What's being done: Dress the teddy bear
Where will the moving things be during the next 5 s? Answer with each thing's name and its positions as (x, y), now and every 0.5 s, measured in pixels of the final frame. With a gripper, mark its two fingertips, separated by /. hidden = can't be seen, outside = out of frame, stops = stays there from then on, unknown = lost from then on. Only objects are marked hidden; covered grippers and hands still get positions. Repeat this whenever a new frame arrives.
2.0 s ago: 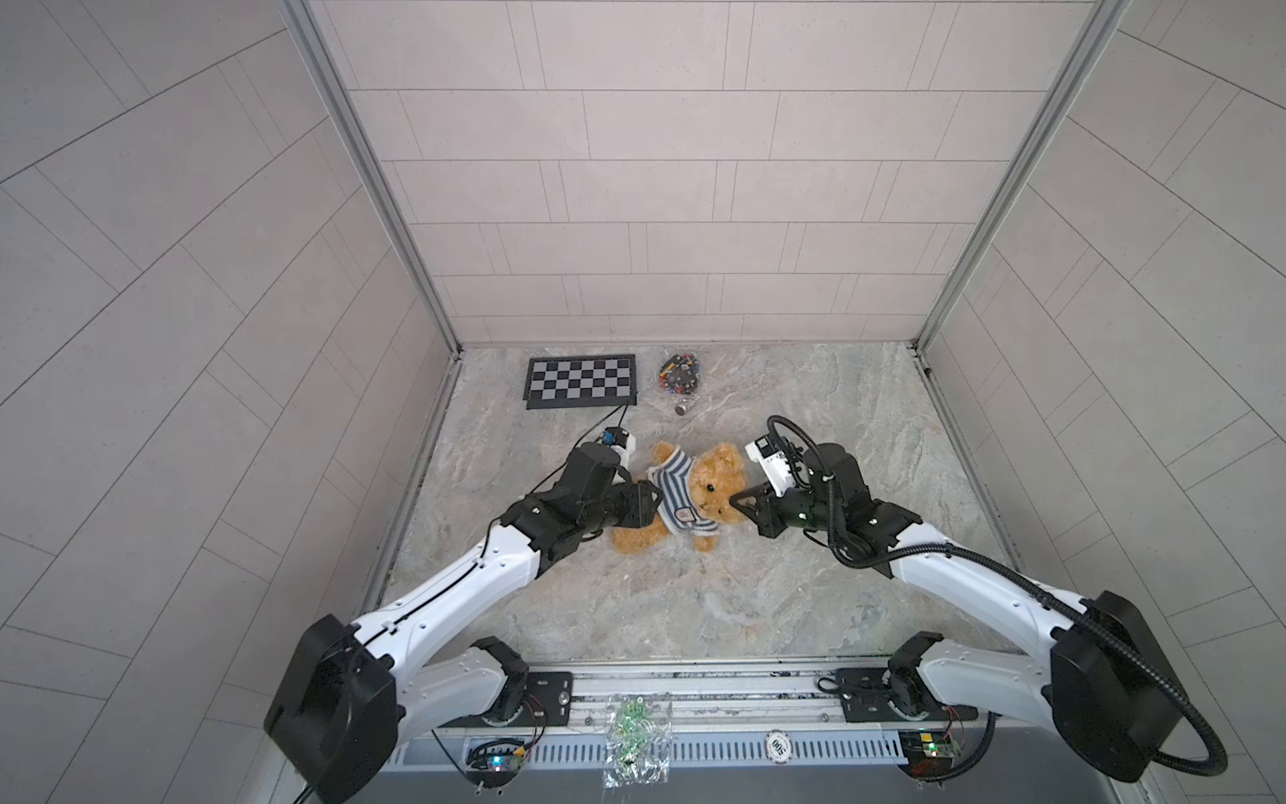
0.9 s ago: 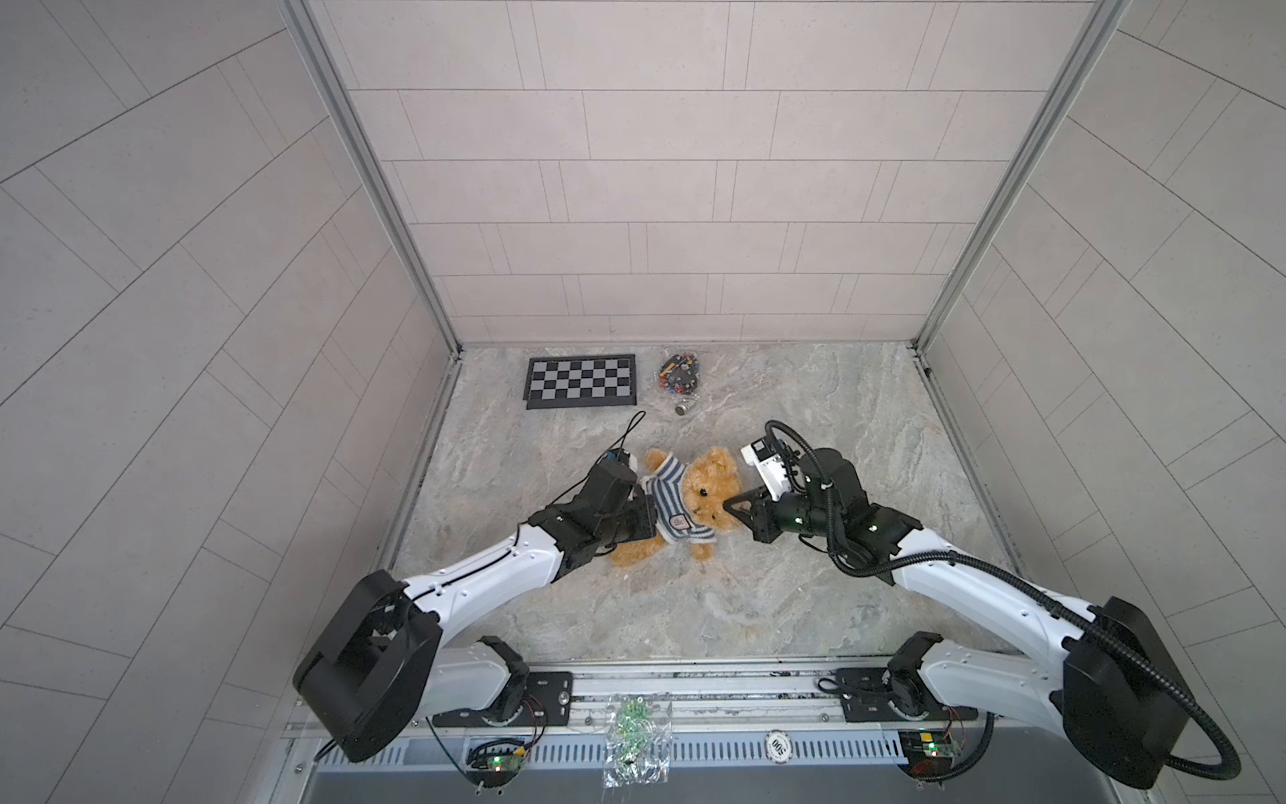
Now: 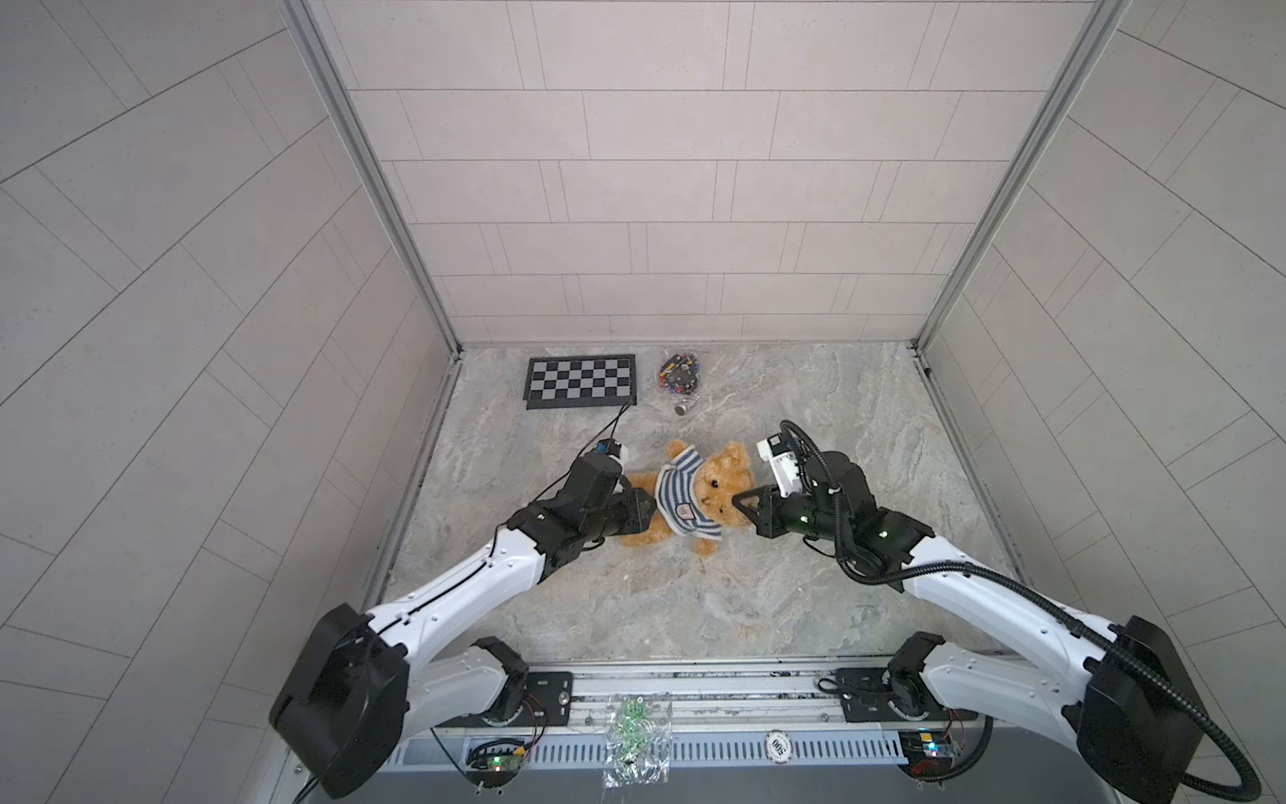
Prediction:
left gripper: (655, 503)/(651, 519) (675, 515)/(673, 529) (681, 513)/(679, 529) (679, 512)/(677, 529) (672, 511)/(669, 529) (666, 511)/(662, 529) (655, 505)/(649, 524) (647, 484)/(641, 503) (647, 490)/(643, 507) (647, 492)/(643, 509) (644, 504)/(640, 520)

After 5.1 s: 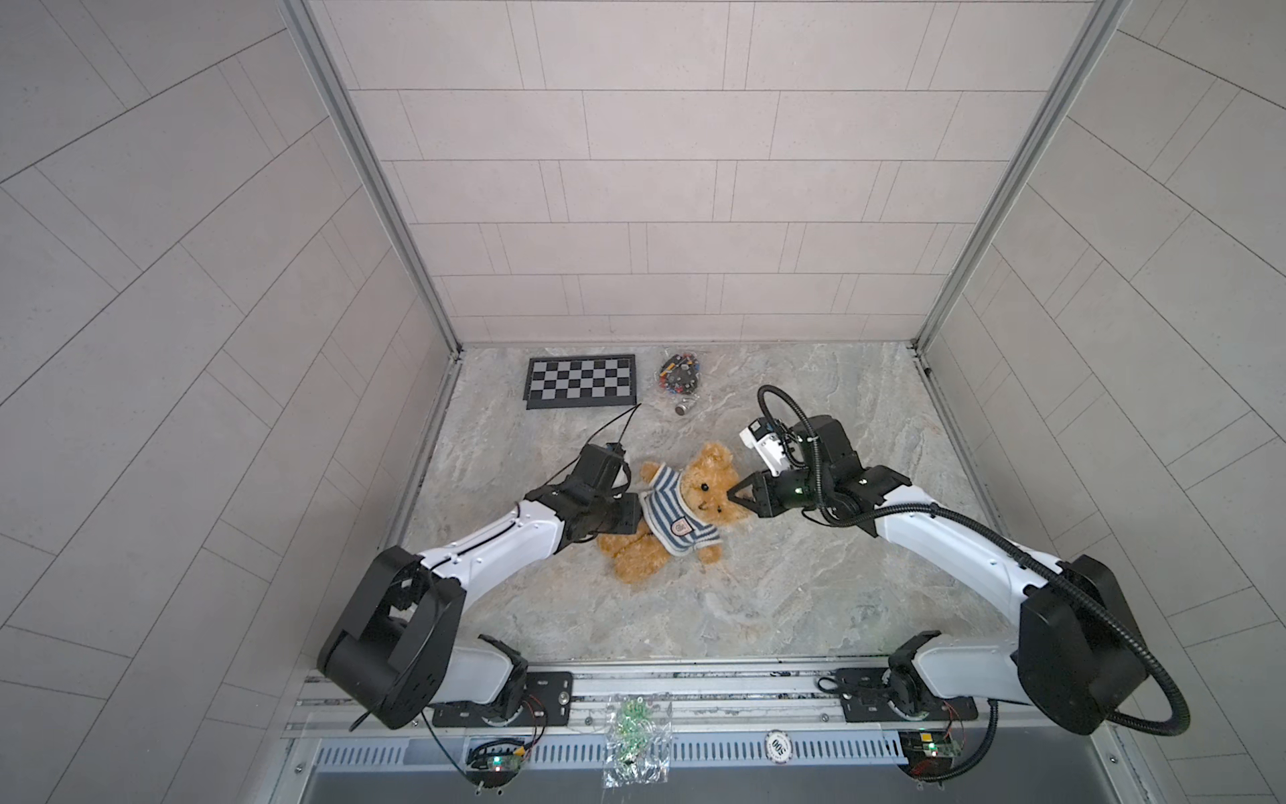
left gripper: (643, 507)/(639, 523) (639, 515)/(634, 532) (641, 492)/(633, 510) (655, 482)/(649, 498) (655, 480)/(651, 496) (652, 482)/(648, 498) (648, 496)/(643, 512) (649, 525)/(643, 541) (671, 539)/(665, 557) stops

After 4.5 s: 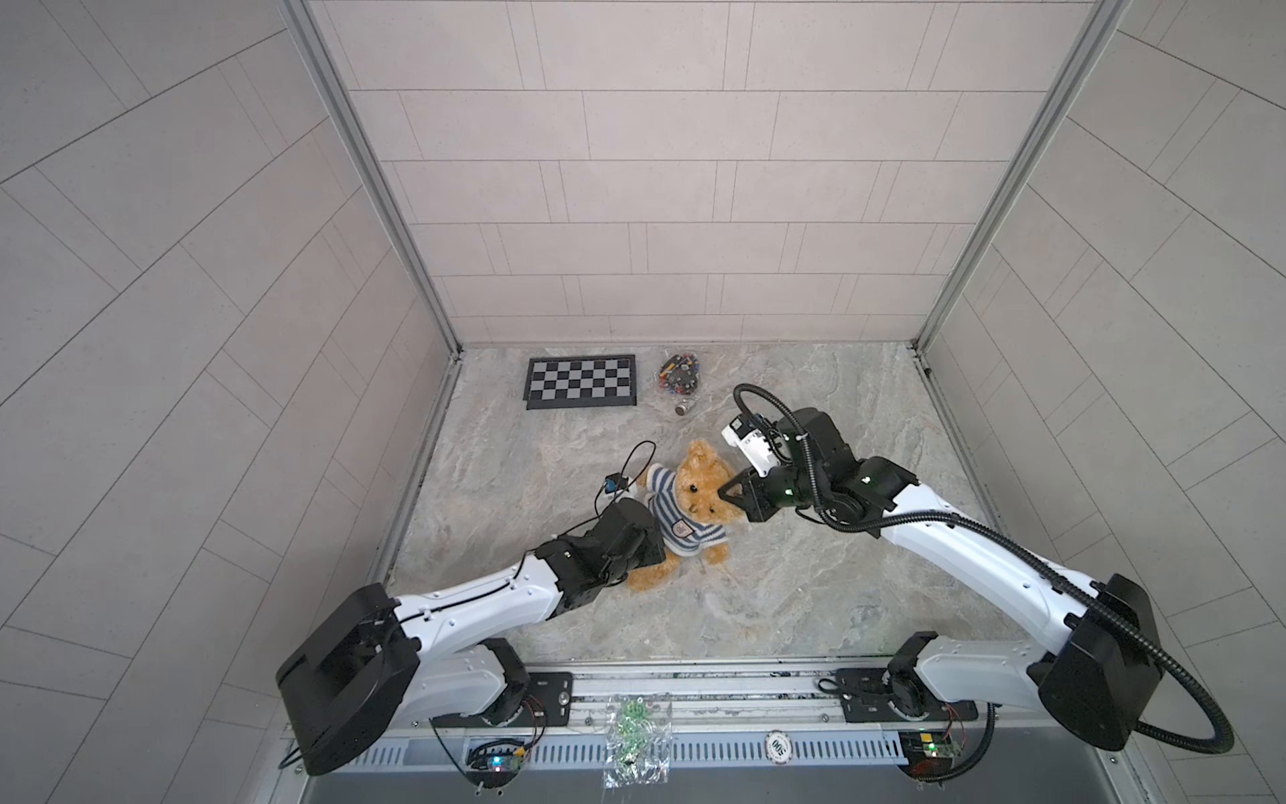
brown teddy bear: (679, 511) (684, 500) (689, 489) (690, 479) (691, 472) (695, 467) (699, 465) (698, 490) (684, 527) (678, 528) (682, 515)
striped toy sweater: (679, 519) (682, 508) (684, 497) (683, 485) (683, 476) (687, 471) (691, 469) (696, 497) (688, 535) (680, 535) (684, 521)
left gripper: (665, 541)/(661, 557) (665, 537)/(660, 555) (665, 534)/(659, 553) (668, 525)/(667, 545) (672, 512)/(675, 532) (673, 507)/(674, 527) (673, 507)/(672, 527) (667, 515)/(661, 535) (641, 494)/(637, 519) stops
right gripper: (717, 488)/(721, 496) (721, 481)/(724, 489) (724, 473)/(726, 481) (724, 467)/(727, 475) (725, 462)/(729, 470) (730, 458)/(734, 466) (736, 455)/(740, 463) (731, 469)/(733, 477) (723, 500)/(727, 508) (715, 489)/(719, 498) (720, 468)/(727, 478)

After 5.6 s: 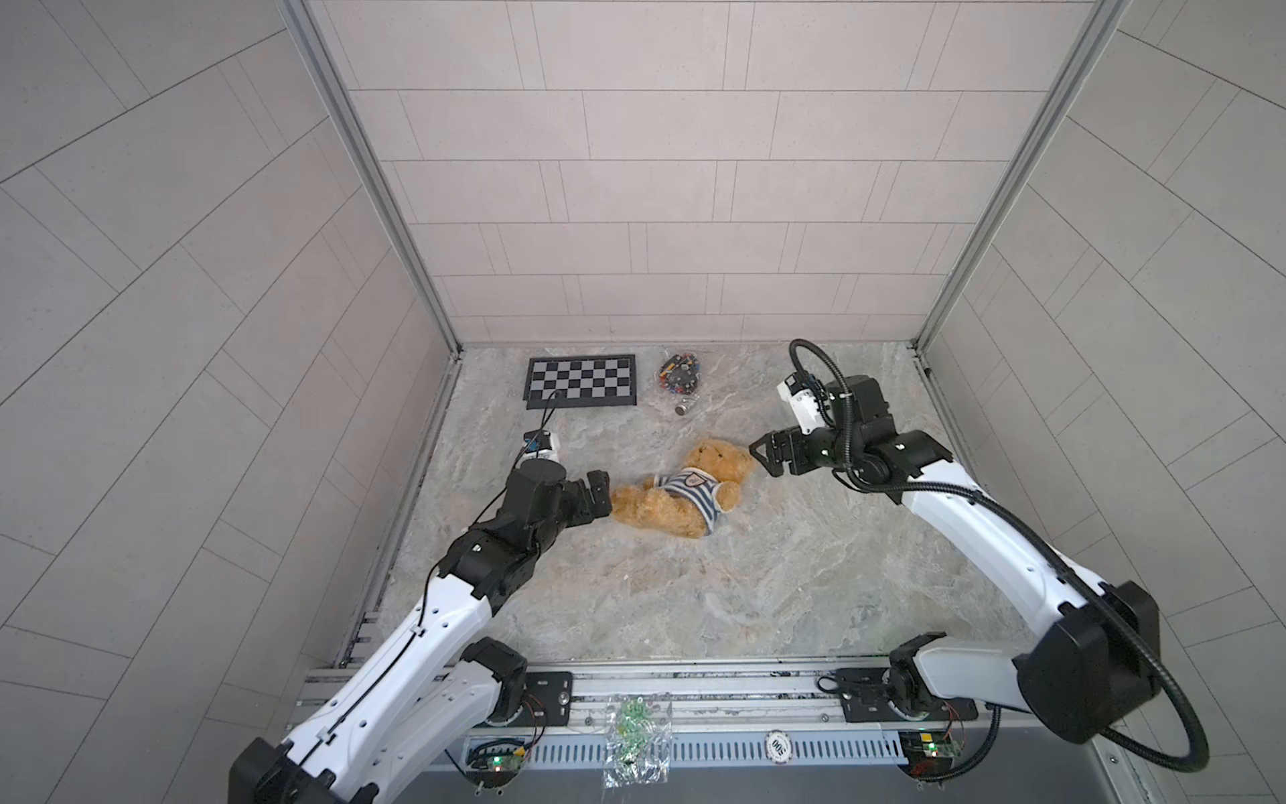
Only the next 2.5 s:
left gripper: (607, 472)/(611, 507) (561, 466)/(577, 503) (535, 464)/(568, 484) (510, 462)/(559, 466) (484, 460)/(551, 448) (484, 457)/(551, 445)
right gripper: (749, 446)/(774, 476) (812, 460)/(816, 503) (821, 460)/(843, 490) (830, 459)/(871, 477) (840, 458)/(898, 464) (836, 454)/(892, 459)

